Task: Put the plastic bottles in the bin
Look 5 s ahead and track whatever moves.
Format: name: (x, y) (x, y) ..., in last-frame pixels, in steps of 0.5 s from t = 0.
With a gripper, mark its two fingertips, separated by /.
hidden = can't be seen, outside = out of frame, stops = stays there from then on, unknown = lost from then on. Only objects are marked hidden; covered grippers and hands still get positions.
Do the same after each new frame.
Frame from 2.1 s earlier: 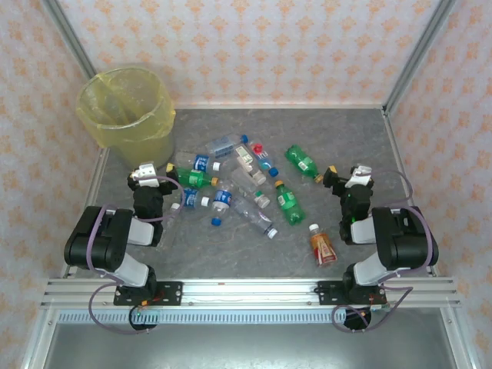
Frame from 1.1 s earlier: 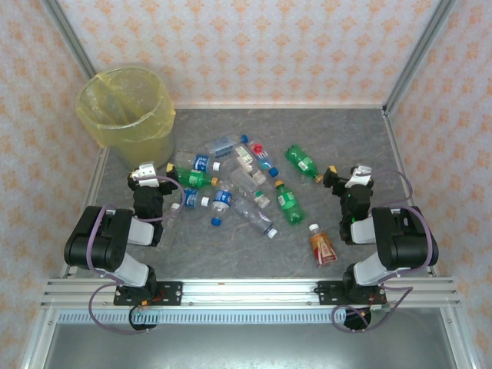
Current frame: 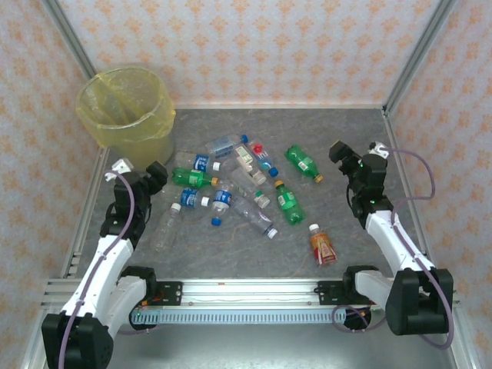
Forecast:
clear unlabelled bottle with white cap: (166, 228) (166, 228) (168, 228) (172, 228) (175, 227) (179, 208) (168, 154) (137, 105) (120, 91) hidden hidden
robot's left gripper: (137, 180)/(156, 165) (154, 215)/(173, 200) (152, 226)/(174, 209) (164, 233)/(186, 217) (171, 233)/(188, 223) (176, 217)/(188, 209) (168, 144)/(183, 136) (124, 96)/(137, 84) (104, 89)/(114, 75) (101, 94)/(119, 70) (94, 139)/(114, 114)
robot's right gripper: (340, 144)/(359, 159) (317, 140)/(337, 150) (317, 140)/(337, 148) (312, 142)/(332, 150) (306, 142)/(327, 150) (291, 145)/(310, 151) (258, 139)/(278, 139) (246, 139)/(267, 136) (246, 140)/(268, 136) (243, 139)/(265, 136) (241, 143)/(263, 139)

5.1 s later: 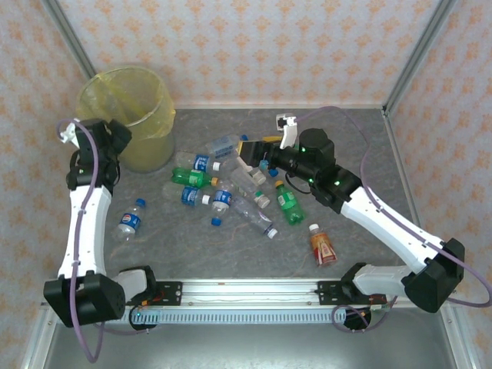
blue-label bottle with blue cap: (130, 221) (130, 221) (131, 220) (136, 218) (142, 212) (143, 211) (148, 190) (155, 164) (161, 138) (151, 131) (141, 123)
robot's left gripper: (95, 153)/(115, 129) (105, 206)/(121, 180) (104, 226)/(116, 200) (118, 231)/(127, 205) (141, 224)/(151, 201) (141, 224)/(151, 203) (140, 219)/(147, 204) (142, 193)/(149, 179) (155, 144)/(167, 132) (118, 93)/(133, 81) (99, 96)/(113, 84)
robot's right gripper: (240, 144)/(262, 140) (237, 147)/(258, 143) (237, 148)/(258, 144) (237, 150)/(258, 146) (235, 151)/(257, 148) (233, 153)/(254, 150) (237, 152)/(258, 149) (229, 149)/(250, 145) (224, 148)/(245, 144) (227, 146)/(248, 142) (228, 147)/(250, 142)

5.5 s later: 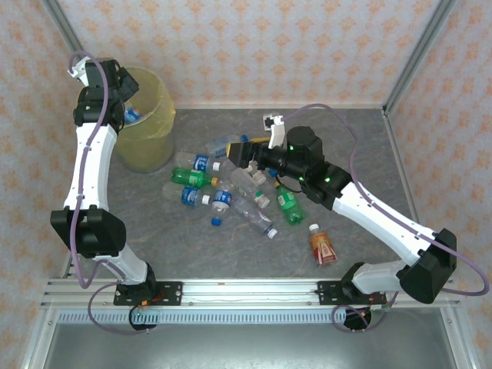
blue-label bottle with white cap: (185, 194) (185, 194) (185, 194) (185, 194) (185, 194) (183, 192) (182, 190) (169, 161) (147, 126) (118, 101) (108, 103)
robot's left gripper: (95, 100)/(120, 79) (111, 112)/(132, 91) (140, 155)/(153, 135) (163, 195)/(173, 175) (173, 205)/(185, 186) (175, 206)/(187, 188) (173, 197)/(182, 183) (162, 169)/(171, 154) (136, 121)/(149, 107) (96, 101)/(109, 85) (89, 104)/(101, 88)
robot's right gripper: (229, 146)/(250, 142) (228, 147)/(249, 143) (228, 153)/(249, 150) (228, 157)/(248, 154) (229, 156)/(250, 153) (230, 155)/(251, 152) (228, 156)/(249, 153) (221, 155)/(242, 151) stops

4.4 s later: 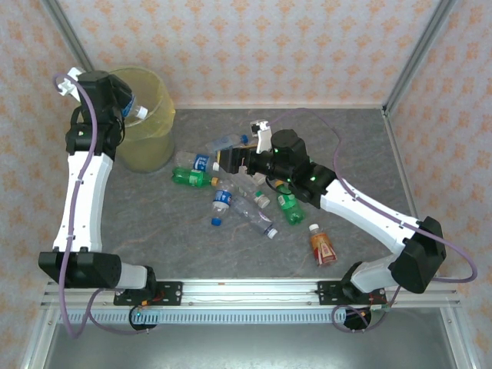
blue-label bottle with white cap: (120, 101) (108, 103) hidden hidden hidden hidden hidden hidden hidden hidden hidden
blue-label bottle with blue cap: (222, 201) (222, 201) (222, 201) (222, 201) (222, 201) (222, 201) (222, 201) (222, 201) (221, 202) (219, 189) (216, 165)
robot's left gripper: (99, 101)/(113, 84) (89, 105)/(100, 88) (86, 105)/(104, 79) (96, 110)/(114, 84) (133, 121)/(154, 101) (173, 165)/(194, 153) (195, 190)/(214, 185) (207, 194)/(226, 194) (211, 199)/(229, 200) (212, 198)/(226, 199) (208, 157)/(223, 156)
robot's right gripper: (219, 154)/(241, 150) (220, 154)/(242, 150) (221, 154)/(244, 149) (219, 156)/(241, 151) (218, 155)/(240, 151) (228, 154)/(252, 152) (234, 154)/(257, 154) stops

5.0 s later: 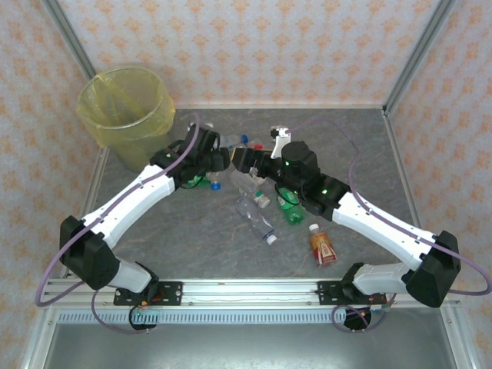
blue-label bottle with blue cap: (216, 165) (165, 133) (114, 102) hidden hidden hidden hidden hidden hidden hidden hidden
tall clear bottle with white cap: (255, 220) (255, 220) (255, 220) (255, 220) (255, 220) (255, 220) (255, 220) (254, 221) (252, 218) (238, 187) (238, 182)
robot's left gripper: (208, 158)/(223, 157) (160, 102)/(175, 95) (100, 99)/(111, 86) (90, 109)/(102, 85) (100, 103)/(116, 77) (151, 124)/(176, 109) (144, 152)/(173, 140) (154, 165)/(180, 153) (161, 168)/(186, 157) (187, 162)/(205, 152) (213, 168)/(229, 160)
robot's right gripper: (236, 151)/(259, 152) (238, 149)/(261, 150) (238, 148)/(262, 150) (237, 148)/(260, 149) (233, 152)/(258, 153) (240, 165)/(267, 166) (244, 226)/(268, 219) (249, 235)/(268, 228) (249, 231)/(262, 226) (234, 203)/(247, 198) (231, 194)/(245, 189)

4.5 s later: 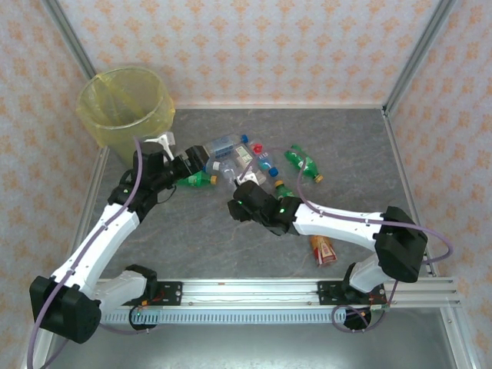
tall clear bottle with white cap: (238, 187) (238, 182) (239, 177) (239, 176) (238, 177) (201, 144) (160, 112) (112, 80) (101, 90) (102, 105) hidden
robot's left gripper: (186, 162)/(205, 152) (213, 167)/(229, 160) (223, 165)/(235, 158) (229, 167)/(239, 161) (230, 166)/(238, 162) (212, 141)/(220, 136) (139, 100)/(146, 91) (92, 77)/(99, 64) (71, 82)/(83, 71) (75, 93)/(89, 83) (70, 98)/(97, 80)
robot's right gripper: (234, 203)/(247, 198) (231, 194)/(245, 189) (233, 191)/(247, 186) (230, 194)/(244, 188) (228, 194)/(245, 187) (230, 181)/(259, 173) (236, 171)/(267, 165) (239, 172)/(269, 167) (237, 173)/(267, 166) (238, 166)/(268, 160) (236, 166)/(266, 160)

